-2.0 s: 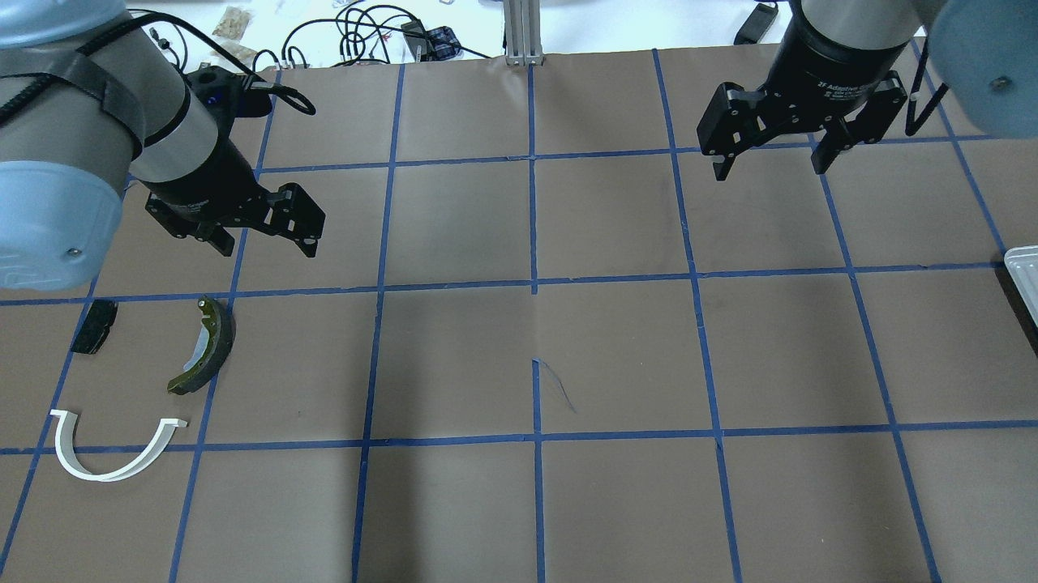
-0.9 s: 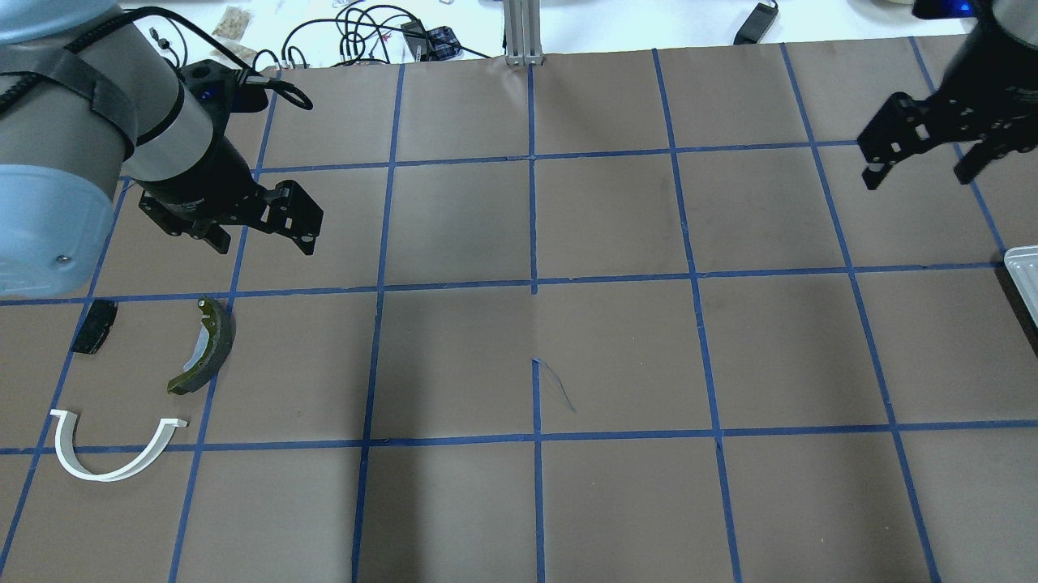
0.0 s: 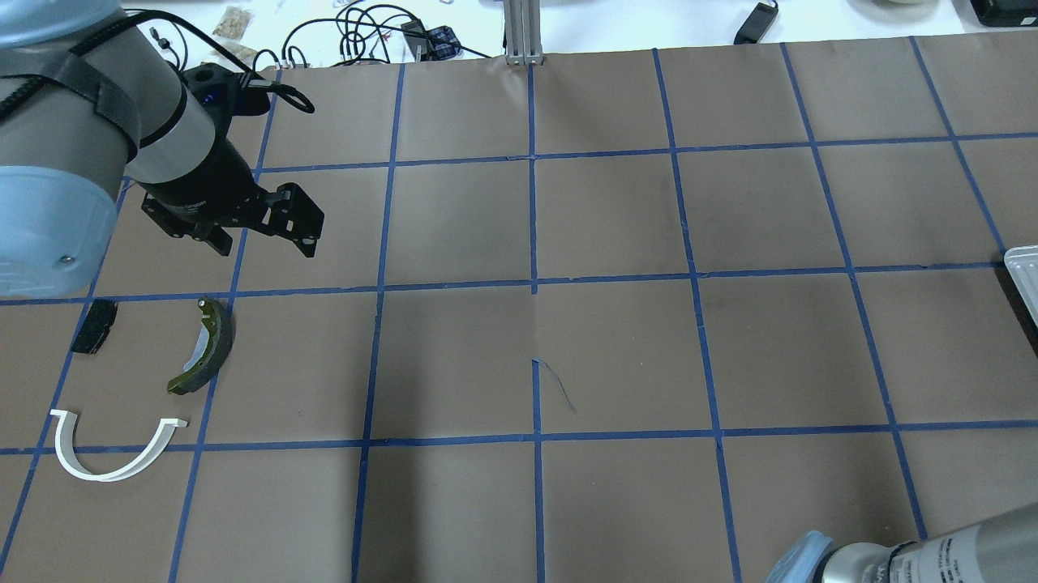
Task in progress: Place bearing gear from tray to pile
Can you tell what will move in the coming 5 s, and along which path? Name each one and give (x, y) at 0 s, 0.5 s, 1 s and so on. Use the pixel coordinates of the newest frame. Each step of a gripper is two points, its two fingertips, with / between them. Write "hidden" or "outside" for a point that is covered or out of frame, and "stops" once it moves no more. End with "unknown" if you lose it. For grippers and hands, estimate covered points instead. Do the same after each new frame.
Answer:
small black bearing gear: hidden hidden hidden hidden hidden hidden hidden (898, 254) (689, 264) (538, 319) (499, 344)
robot's right gripper: outside outside outside outside outside outside outside (925, 244)/(942, 243) (687, 257)/(703, 258) (548, 316)/(563, 316) (513, 332)/(540, 333)

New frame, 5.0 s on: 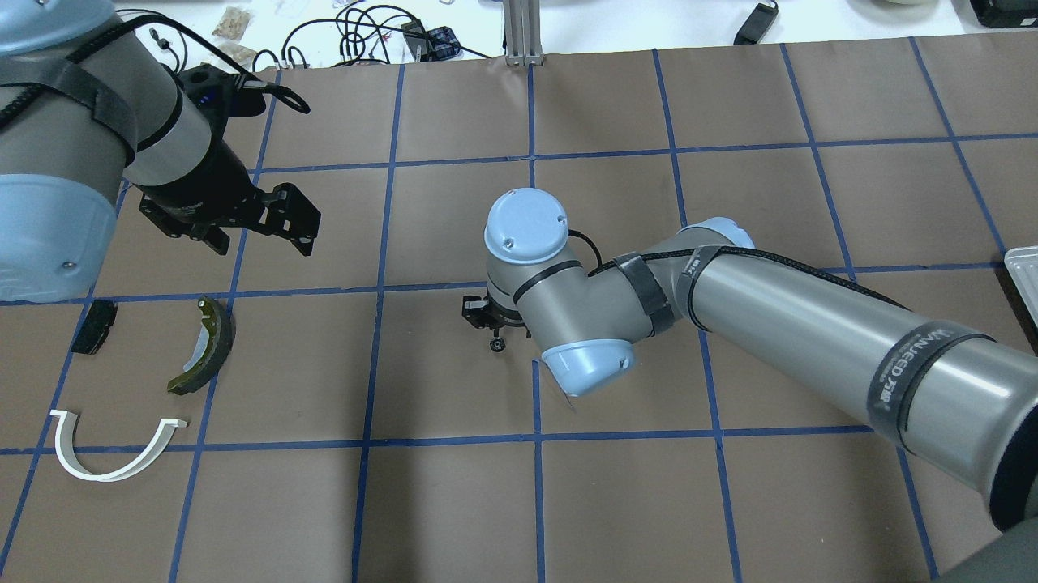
small black bearing gear: (498, 345) (498, 345) (498, 345) (498, 345) (498, 345) (498, 345) (498, 345) (498, 345) (498, 345) (449, 285) (337, 231)
robot's left gripper: (232, 248)/(308, 248) (234, 243)/(308, 241) (315, 283)/(383, 282) (398, 324)/(460, 324) (442, 336)/(501, 337) (460, 339)/(511, 340) (474, 340)/(514, 341) (478, 337)/(514, 339) (489, 340)/(504, 341) (466, 297)/(481, 298) (336, 221)/(352, 222)
robot's right gripper: (514, 331)/(541, 332) (615, 245)/(674, 246) (809, 210)/(875, 205) (998, 236)/outside outside outside outside outside outside outside outside

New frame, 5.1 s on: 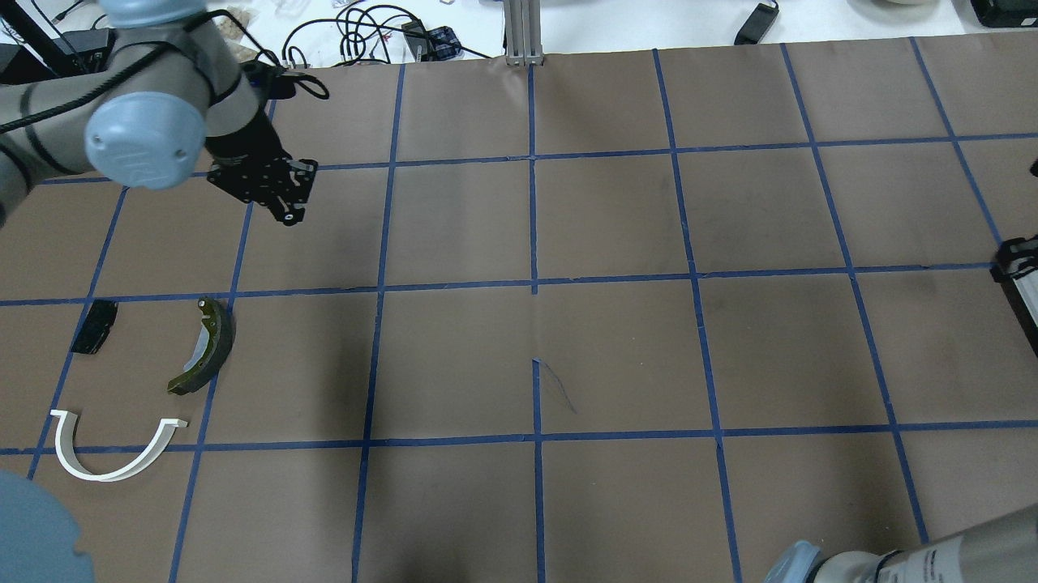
small black bearing gear: (290, 219) (179, 252) (151, 297) (169, 332) (174, 340) (178, 347) (178, 347) (178, 347) (178, 347) (178, 347) hidden
small black bearing gear: (999, 274) (815, 243) (634, 265) (501, 332) (504, 343) stops
robot's left gripper: (287, 217)/(303, 217) (164, 253)/(179, 251) (148, 299)/(162, 297) (165, 332)/(179, 330) (170, 339)/(184, 337) (157, 334)/(185, 331) (128, 281)/(184, 279) (208, 214)/(268, 210) (362, 236)/(424, 232) (451, 299)/(510, 296) (465, 322)/(522, 319)
robot's right gripper: (1029, 269)/outside (829, 234)/(845, 233) (634, 267)/(650, 267) (513, 333)/(529, 332) (498, 329)/(536, 325) (574, 238)/(637, 228) (680, 170)/(756, 152) (721, 143)/(806, 131) (728, 142)/(819, 133) (721, 171)/(811, 164) (722, 183)/(811, 174)

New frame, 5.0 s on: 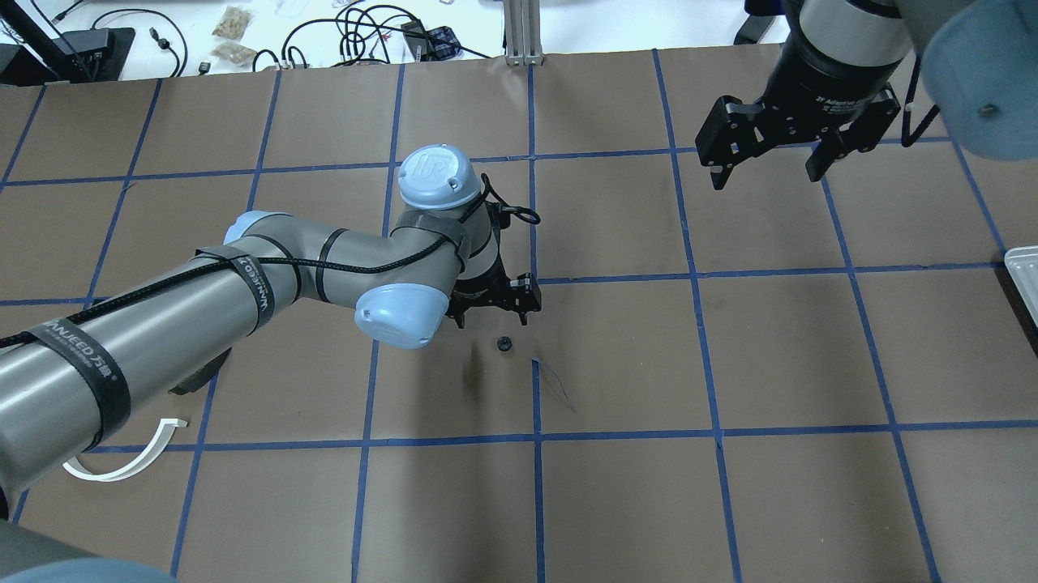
small black bearing gear: (504, 343) (504, 343) (504, 343) (504, 343) (499, 336) (463, 296) (320, 250) (163, 262) (108, 307) (135, 334) (147, 344)
robot's left gripper: (465, 323)/(523, 320) (477, 334)/(530, 332) (482, 339)/(526, 338) (486, 343)/(522, 342) (496, 343)/(511, 342) (463, 296)/(477, 295) (316, 239)/(331, 238) (142, 264)/(157, 263) (107, 313)/(120, 312) (133, 335)/(146, 335) (145, 347)/(158, 347)

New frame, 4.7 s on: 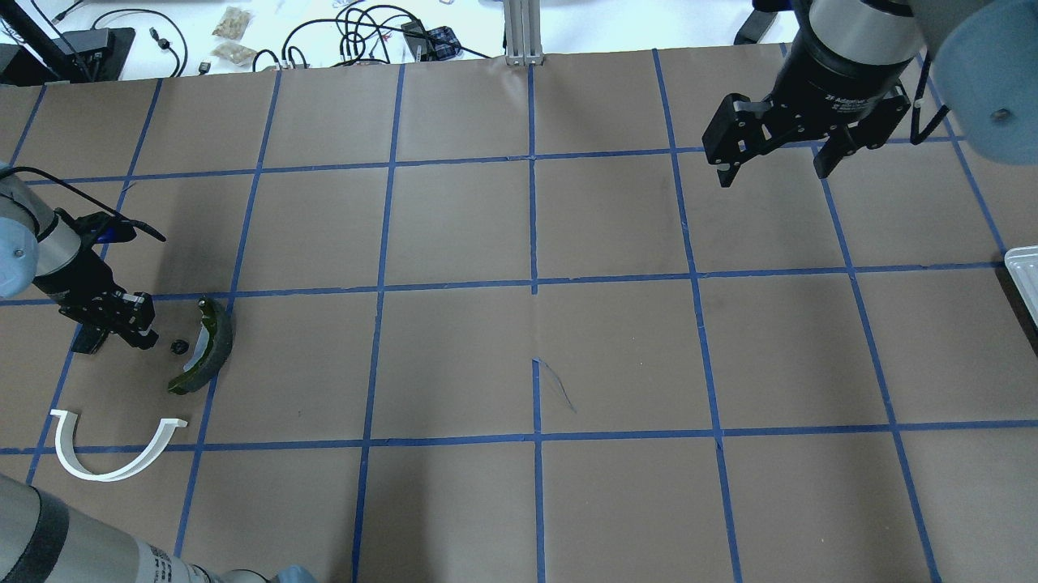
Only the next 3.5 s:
robot's left gripper: (141, 342)/(154, 342) (147, 348)/(159, 347) (151, 347)/(163, 347) (150, 346)/(170, 345) (123, 307)/(170, 308) (118, 213)/(181, 215) (183, 175)/(257, 179) (248, 189)/(324, 199)

